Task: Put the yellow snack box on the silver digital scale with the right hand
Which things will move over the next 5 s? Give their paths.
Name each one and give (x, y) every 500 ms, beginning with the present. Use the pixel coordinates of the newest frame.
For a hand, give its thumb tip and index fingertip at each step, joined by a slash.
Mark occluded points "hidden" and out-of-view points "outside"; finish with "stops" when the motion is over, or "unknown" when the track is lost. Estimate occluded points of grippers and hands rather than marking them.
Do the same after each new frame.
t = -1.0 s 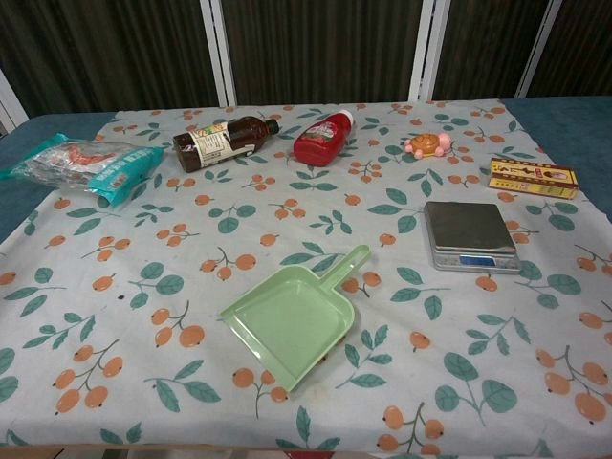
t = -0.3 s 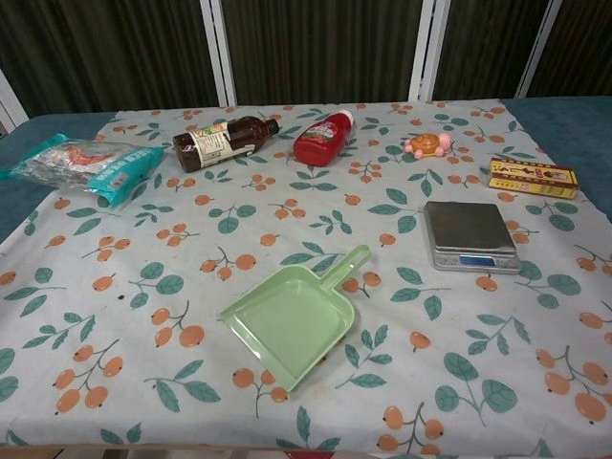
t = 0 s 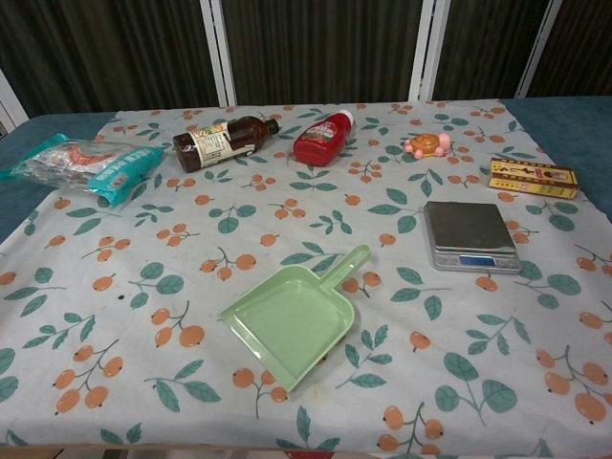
yellow snack box: (533, 178) (533, 178) (533, 178) (520, 175) (503, 165) (495, 202) (505, 207) (485, 219) stops
right robot hand: outside (577, 184)/(574, 124) (547, 189)/(549, 143) (525, 194)/(527, 159) (508, 185)/(512, 148) (508, 226)/(500, 185) (519, 231)/(509, 188) (510, 227)/(488, 163) (544, 218)/(514, 124) (586, 217)/(552, 108) outside

